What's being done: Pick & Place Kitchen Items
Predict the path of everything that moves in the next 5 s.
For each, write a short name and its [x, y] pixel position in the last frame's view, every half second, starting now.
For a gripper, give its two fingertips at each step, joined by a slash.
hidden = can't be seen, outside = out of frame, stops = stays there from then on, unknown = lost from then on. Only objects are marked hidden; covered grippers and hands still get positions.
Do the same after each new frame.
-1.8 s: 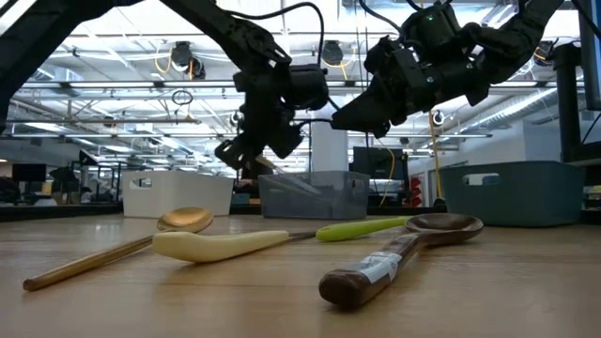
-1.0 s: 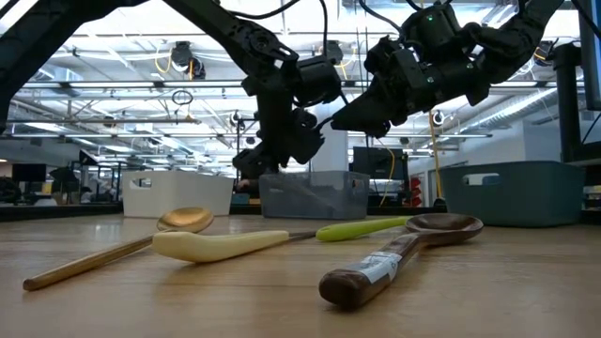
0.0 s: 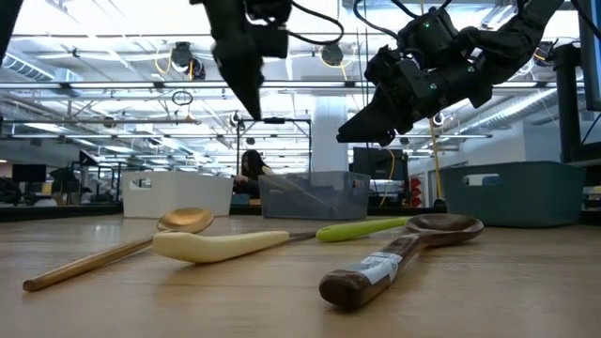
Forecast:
cream-handled knife: [231, 244] [231, 244] [231, 244] [231, 244] [231, 244] [234, 235] [244, 216] [262, 160] [268, 123] [282, 152] [297, 180]
light wooden spoon: [126, 248] [126, 248] [126, 248] [126, 248] [126, 248] [116, 242] [114, 234] [126, 230] stops
robot's left gripper: [261, 122]/[258, 120] [240, 119]/[238, 111] [254, 118]/[265, 100] [220, 155]/[240, 137] [254, 247]/[270, 237] [232, 259]/[235, 261] [250, 239]/[251, 239] [259, 154]/[259, 154] [284, 114]/[283, 115] [283, 154]/[282, 155] [298, 174]/[295, 176]
robot's right gripper: [346, 131]/[344, 136] [347, 133]/[345, 138] [360, 144]/[355, 150] [370, 143]/[362, 151] [370, 143]/[362, 151] [371, 145]/[363, 153] stops

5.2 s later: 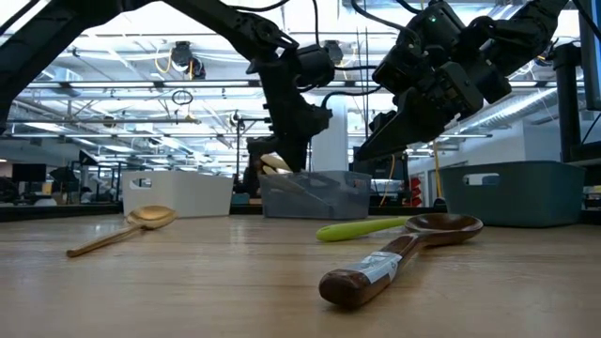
green plastic spoon: [381, 226] [381, 226] [381, 226] [381, 226] [377, 224] [395, 170] [443, 129] [467, 157] [484, 160] [501, 170] [493, 178]
dark wooden spoon with taped handle: [402, 253] [402, 253] [402, 253] [359, 242] [340, 237] stops
robot's left gripper: [303, 172]/[300, 174] [306, 158]/[299, 165] [290, 78]/[287, 78] [275, 49]/[274, 47] stops
robot's right gripper: [373, 148]/[364, 154] [378, 149]/[366, 153] [403, 165]/[383, 171] [401, 229]/[383, 227] [395, 231]/[391, 231] [400, 171]/[397, 171] [447, 123]/[445, 122] [474, 152]/[471, 151] [476, 148]/[474, 147] [506, 177]/[501, 176] [493, 176]/[489, 173]

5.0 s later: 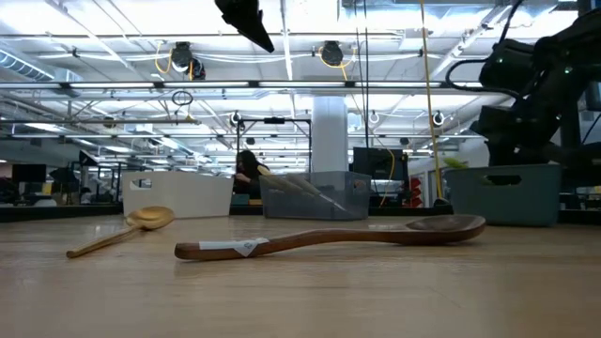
green plastic spoon: [493, 177] [488, 180] [485, 193] stops
dark wooden spoon with taped handle: [338, 237] [338, 237] [338, 237] [338, 237] [338, 237] [338, 237] [338, 237] [337, 236] [333, 234] [401, 181] [460, 124]
robot's left gripper: [273, 52]/[271, 49] [271, 53]/[269, 51] [269, 55]/[268, 52] [245, 74]/[248, 66] [205, 149]/[222, 140] [195, 137]/[213, 123] [208, 119]/[226, 99] [210, 119]/[225, 101] [218, 122]/[232, 107] stops
robot's right gripper: [495, 177]/[491, 174] [492, 171]/[488, 168] [485, 167]/[476, 160] [437, 109]/[432, 105] [408, 80]/[402, 83] [407, 81]/[388, 86] [386, 175]/[360, 178] [376, 231]/[352, 234] [386, 261]/[374, 258] [404, 231]/[400, 230] [464, 103]/[460, 103]

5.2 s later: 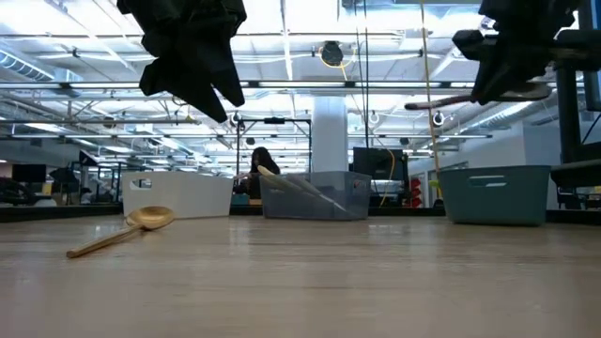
dark wooden spoon with taped handle: [482, 98] [483, 145] [479, 156] [475, 167] [472, 176] [469, 181] [466, 186] stops
light wooden spoon: [127, 230] [127, 230] [127, 230] [127, 230] [127, 230] [127, 230] [127, 230] [122, 231] [117, 232] [109, 233] [208, 156]
robot's left gripper: [223, 120]/[237, 104] [232, 114]/[245, 97] [231, 114]/[245, 97] [231, 114]/[244, 96] [231, 114]/[244, 96] [232, 114]/[244, 97] [173, 149]/[193, 141] [136, 187]/[166, 184] [82, 249]/[119, 253] [109, 249]/[120, 251] [214, 161]/[215, 161]
robot's right gripper: [481, 96]/[477, 95] [481, 133]/[478, 132] [488, 177]/[484, 175] [472, 168]/[469, 165] [471, 168]/[468, 165] [475, 171]/[466, 162] [430, 125]/[424, 117] [409, 91]/[407, 94] [409, 114]/[404, 120] [441, 121]/[428, 132] [487, 82]/[462, 100]

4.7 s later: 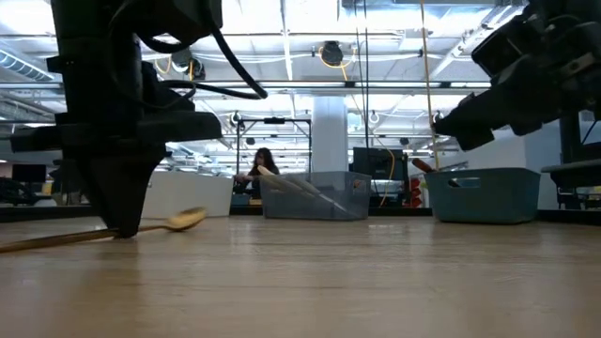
light wooden spoon: [101, 233] [279, 105] [350, 57] [362, 43] [377, 12] [377, 22] [394, 30] [426, 32] [453, 46] [482, 82] [478, 120]
robot's left gripper: [128, 243]/[130, 243] [282, 110]/[282, 109] [353, 59]/[353, 58] [362, 45]/[362, 45] outside [383, 4]/[384, 3] [369, 29]/[371, 26] [356, 48]/[359, 44] [347, 60]/[349, 57] stops
robot's right gripper: [449, 112]/[434, 124] [528, 103]/[494, 120] outside/[590, 131] [445, 71]/[441, 81] [384, 13]/[381, 31] [358, 34]/[358, 40] [383, 44]/[383, 45] [422, 55]/[422, 57] [448, 41]/[448, 42] [535, 95]/[537, 95] [564, 135]/[566, 135]

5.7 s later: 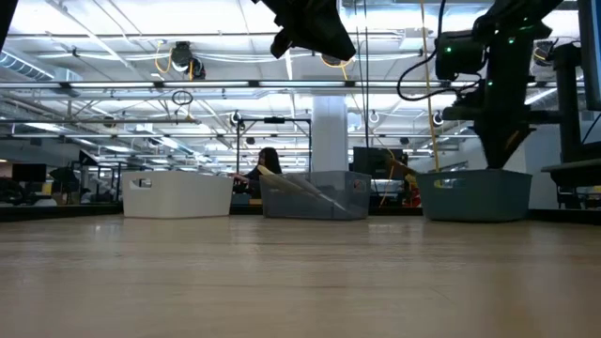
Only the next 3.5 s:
light wooden spoon: [472, 172] [457, 189] stops
robot's left gripper: [348, 56]/[351, 53] [345, 60]/[348, 57] [285, 76]/[287, 72] [130, 28]/[120, 20] outside outside outside outside
robot's right gripper: [499, 156]/[503, 156] [445, 148]/[456, 150] [421, 141]/[423, 144] [380, 86]/[379, 94] [382, 84]/[380, 92] [382, 84]/[380, 92] [382, 84]/[381, 92] [393, 106]/[391, 113]

